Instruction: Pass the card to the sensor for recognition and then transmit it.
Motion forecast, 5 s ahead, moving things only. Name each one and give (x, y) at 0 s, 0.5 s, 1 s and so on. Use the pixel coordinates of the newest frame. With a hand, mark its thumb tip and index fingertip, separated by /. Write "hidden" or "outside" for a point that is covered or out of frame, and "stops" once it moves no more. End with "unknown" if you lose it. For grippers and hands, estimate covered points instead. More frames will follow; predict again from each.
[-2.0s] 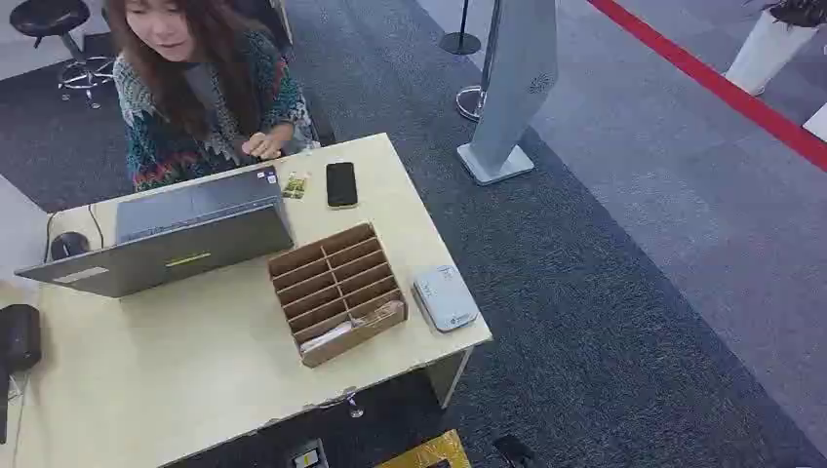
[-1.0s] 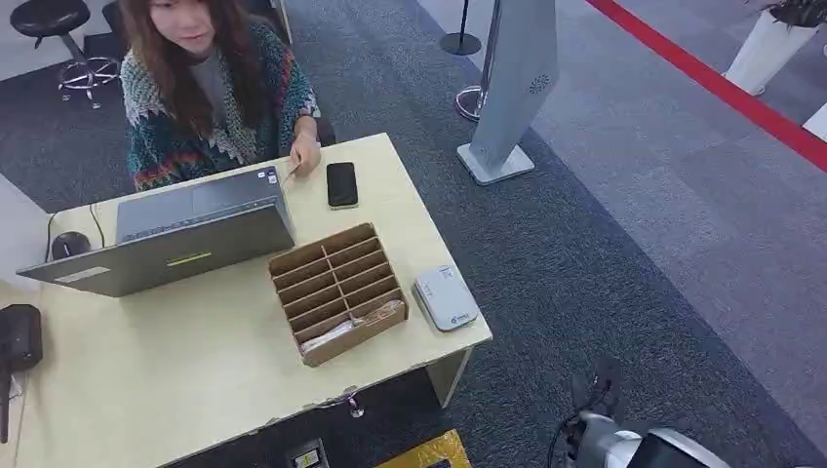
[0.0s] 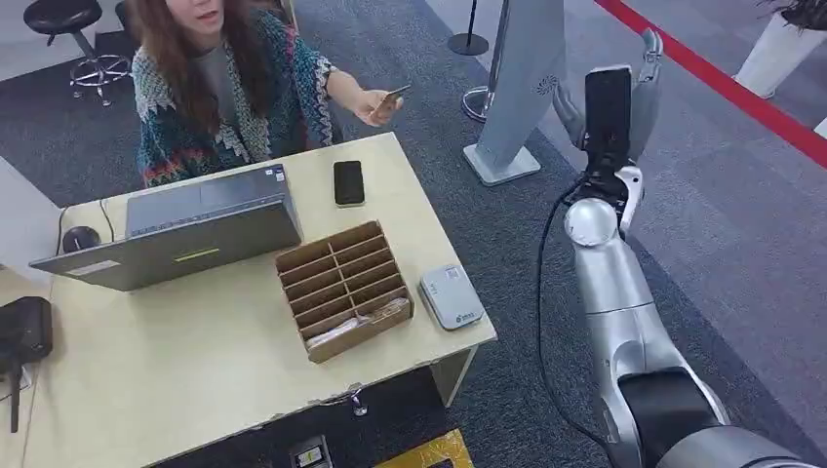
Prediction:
yellow-green card: (397, 93) (374, 134) (351, 175) (355, 206) hidden (364, 180) (421, 198) (446, 226) (451, 233) (452, 219) (452, 205)
right robot hand: (557, 85)/(651, 31) (461, 145)/(491, 78) (366, 206)/(331, 125) (359, 212)/(326, 142) (355, 193)/(346, 169) (367, 188)/(359, 169) (425, 207)/(417, 191) (450, 235)/(442, 218) (455, 241)/(447, 226) (455, 228)/(448, 211) (456, 214)/(449, 196)
human hand on the left: (389, 98)/(392, 109) (368, 134)/(376, 144) (348, 169)/(360, 180) (355, 198)/(372, 206) (353, 189)/(368, 198) (255, 134)/(265, 144) (221, 122)/(217, 132) (279, 156)/(286, 163) outside outside outside

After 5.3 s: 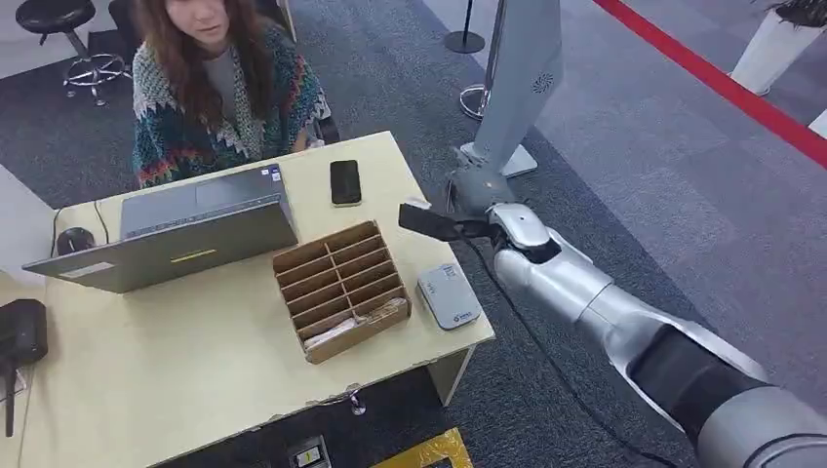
yellow-green card: (452, 197) (389, 135) (328, 117) (317, 130) (310, 161) (304, 189) stops
right robot hand: (456, 206)/(450, 187) (395, 144)/(386, 121) (335, 127)/(326, 105) (322, 137)/(314, 112) (321, 185)/(320, 131) (331, 244)/(337, 160) (374, 298)/(378, 217) (382, 308)/(383, 244) (373, 345)/(363, 270) stops
human hand on the left: outside (314, 122)/(323, 131) (310, 125)/(318, 135) (306, 131)/(311, 143) (302, 155)/(308, 168) (300, 178)/(305, 191) outside outside outside outside outside

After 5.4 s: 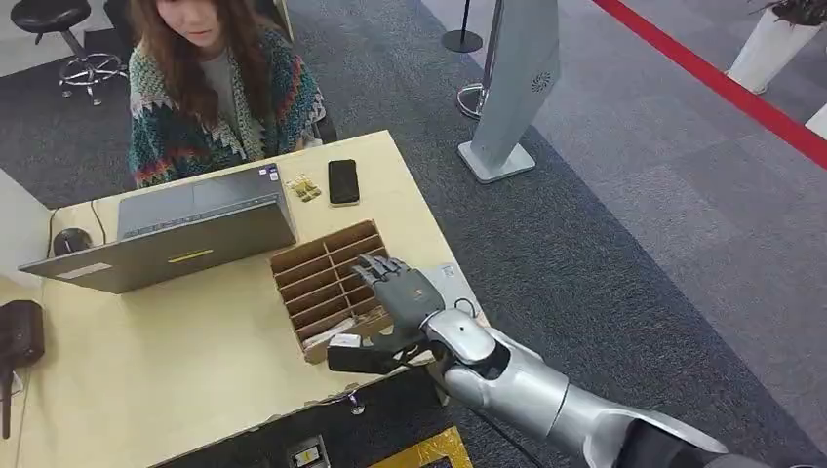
tan patterned card: (388, 308) (388, 308) (388, 308) (388, 308) (387, 308) (384, 303) (376, 253) (359, 146) (346, 120) (343, 121) (333, 153)
right robot hand: (366, 340)/(354, 268) (372, 341)/(355, 270) (379, 341)/(357, 273) (383, 337)/(363, 279) (384, 318)/(375, 294) (384, 309)/(376, 285) (381, 256)/(372, 231) (366, 148)/(357, 117) (354, 124)/(344, 97) (350, 126)/(341, 96) (367, 108)/(373, 57)
human hand on the left: outside outside outside outside outside outside outside (249, 128)/(240, 143) (295, 126)/(299, 135) (334, 126)/(348, 129) (328, 149)/(340, 156)

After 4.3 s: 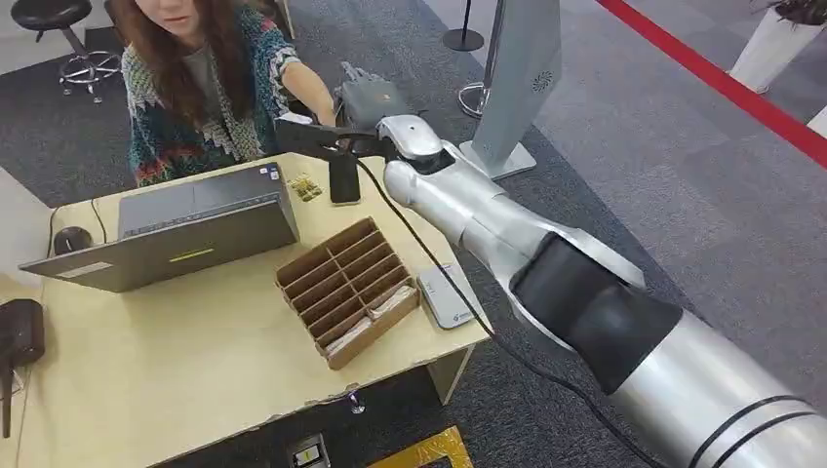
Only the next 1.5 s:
tan patterned card: (340, 116) (348, 128) (311, 190) (305, 198)
right robot hand: (346, 122)/(337, 98) (357, 132)/(348, 93) (382, 71)/(412, 3) (569, 49)/(622, 0)
human hand on the left: (329, 124)/(342, 128) (341, 128)/(355, 131) (309, 180)/(317, 194) (256, 151)/(267, 163)

